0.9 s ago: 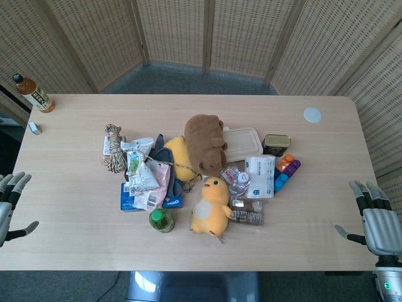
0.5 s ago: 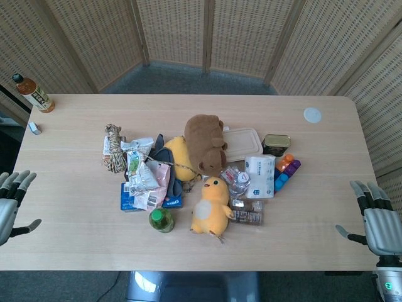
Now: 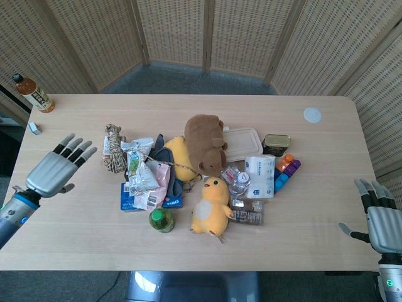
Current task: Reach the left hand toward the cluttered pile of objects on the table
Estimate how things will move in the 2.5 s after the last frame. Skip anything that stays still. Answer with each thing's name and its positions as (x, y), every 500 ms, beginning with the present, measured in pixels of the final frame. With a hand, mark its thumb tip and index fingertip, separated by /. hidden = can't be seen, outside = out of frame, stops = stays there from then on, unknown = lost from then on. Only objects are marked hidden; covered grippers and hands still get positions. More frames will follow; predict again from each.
coiled patterned rope: (115, 150) (115, 150) (116, 149) (114, 148) (108, 139) (94, 131)
left robot hand: (73, 185)/(96, 148) (108, 159)/(121, 135) (127, 148)/(137, 131) (126, 147)/(135, 138) (116, 140)/(124, 135) (104, 130)/(113, 125)
right robot hand: (340, 224)/(356, 180) (348, 220)/(366, 177) (356, 218)/(376, 175) (358, 218)/(378, 175) (354, 219)/(372, 176) (348, 220)/(365, 176)

